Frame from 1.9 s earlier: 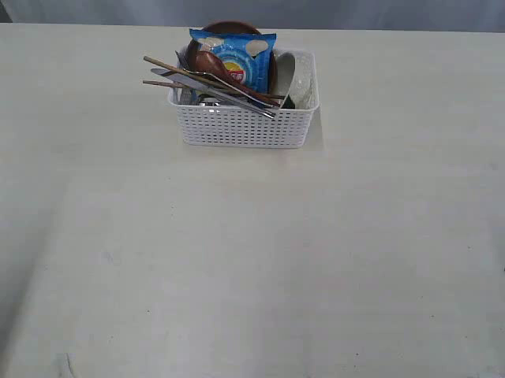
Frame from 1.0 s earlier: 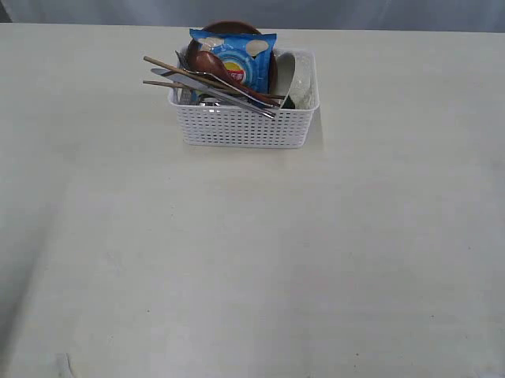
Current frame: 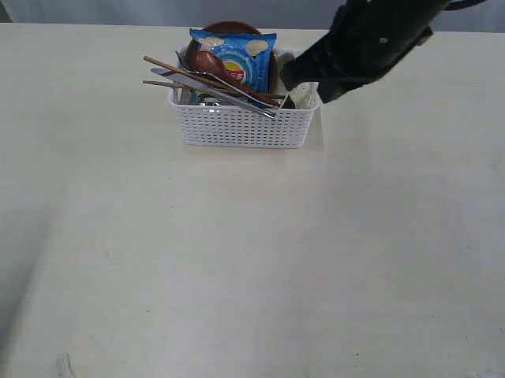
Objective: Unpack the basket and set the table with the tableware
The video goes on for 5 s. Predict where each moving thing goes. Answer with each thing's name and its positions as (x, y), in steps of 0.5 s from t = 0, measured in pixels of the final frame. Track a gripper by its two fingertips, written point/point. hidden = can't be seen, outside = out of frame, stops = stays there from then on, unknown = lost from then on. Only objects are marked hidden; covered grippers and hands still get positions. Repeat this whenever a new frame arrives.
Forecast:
steel table knife: (212, 92) (212, 92) (212, 92) (213, 91) (215, 90) (215, 89) (214, 88) (200, 74) (135, 112) (70, 150) (85, 176)
black robot gripper: (321, 100)/(327, 98) (234, 43)/(241, 40) (202, 84)/(213, 77) (203, 88)/(214, 79) (203, 92)/(215, 81) (205, 94)/(215, 84) (208, 93)/(214, 86) (196, 80)/(200, 75) (129, 112)/(135, 109) (63, 144)/(70, 143) (81, 170)/(88, 170)

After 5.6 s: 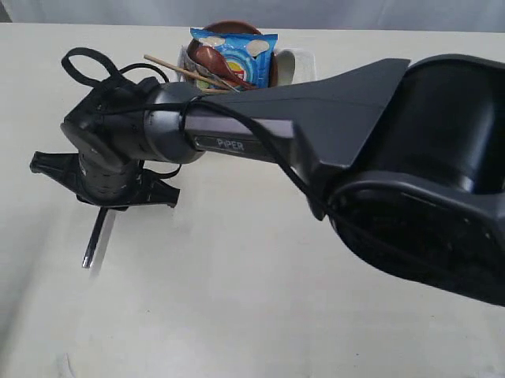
steel fork: (223, 82) (223, 82) (223, 82) (223, 82) (223, 82) (223, 82) (223, 82) (223, 80) (223, 76) (221, 62) (128, 146)
black robot gripper: (102, 201)/(109, 202) (98, 202)/(110, 204) (92, 201)/(111, 204) (57, 134)/(78, 135) (211, 59)/(224, 50) (215, 77)/(227, 69) (221, 89)/(232, 80) (225, 89)/(234, 82) (230, 84)/(234, 80) (219, 66)/(224, 63) (118, 144)/(126, 141)

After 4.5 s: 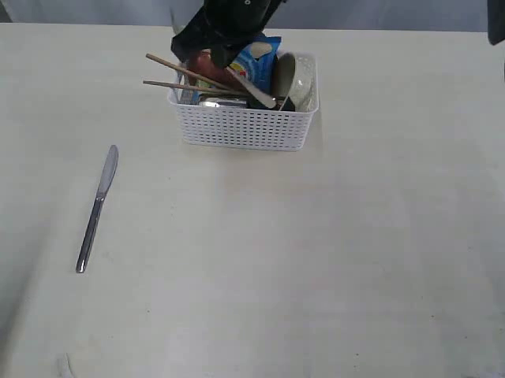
steel fork: (221, 62) (128, 146) (129, 201) (148, 213) (134, 204) (127, 202) (126, 203) (126, 203) (126, 203) (121, 206) (115, 208)
black robot gripper: (219, 66)/(224, 63) (118, 144)/(126, 141) (125, 197)/(132, 196) (144, 210)/(151, 209) (130, 201)/(137, 200) (118, 201)/(135, 198) (116, 203)/(138, 200) (123, 204)/(139, 201) (129, 204)/(140, 202) (124, 213)/(133, 211) (117, 221)/(125, 220)

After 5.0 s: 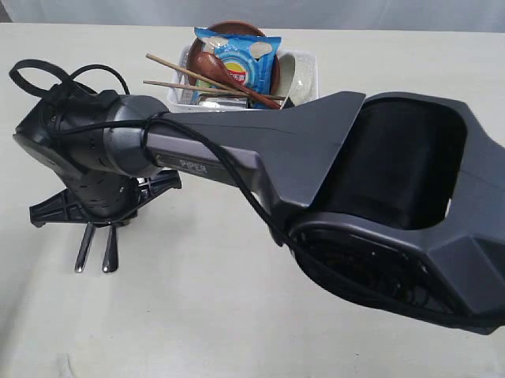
black robot gripper: (117, 221)/(125, 220) (113, 226)/(121, 224) (115, 215)/(123, 214) (133, 153)/(140, 152) (129, 149)/(136, 148) (110, 183)/(117, 182) (99, 203)/(106, 203) (100, 201)/(107, 200) (102, 200)/(108, 199) stops

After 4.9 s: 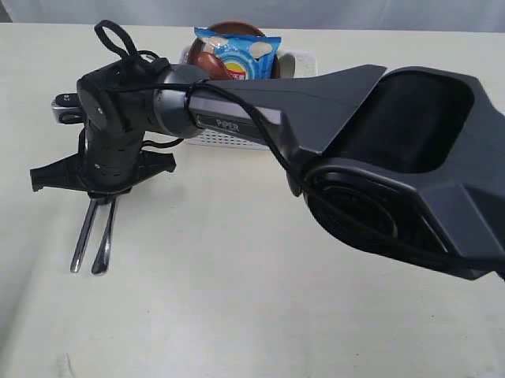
black robot gripper: (100, 204)/(110, 202) (101, 202)/(113, 200) (103, 202)/(116, 200) (99, 211)/(111, 209) (89, 236)/(97, 234) (101, 231)/(109, 228) (113, 219)/(121, 217) (126, 208)/(133, 206) (131, 201)/(138, 199) (128, 201)/(135, 199) (126, 201)/(133, 200)

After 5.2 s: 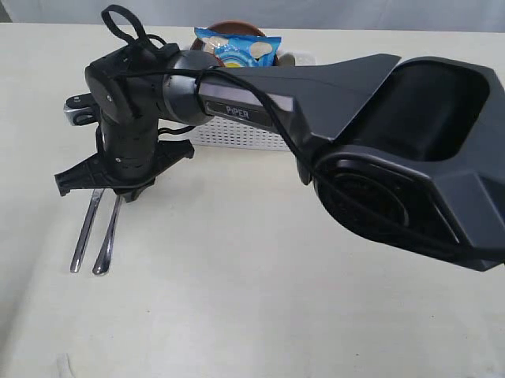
black robot gripper: (125, 202)/(133, 200) (155, 144)/(162, 142) (200, 59)/(207, 56) (245, 22)/(251, 20) outside outside (235, 79)/(249, 70) (235, 75)/(251, 66) (234, 79)/(249, 70) (228, 89)/(242, 80) (223, 90)/(236, 80)

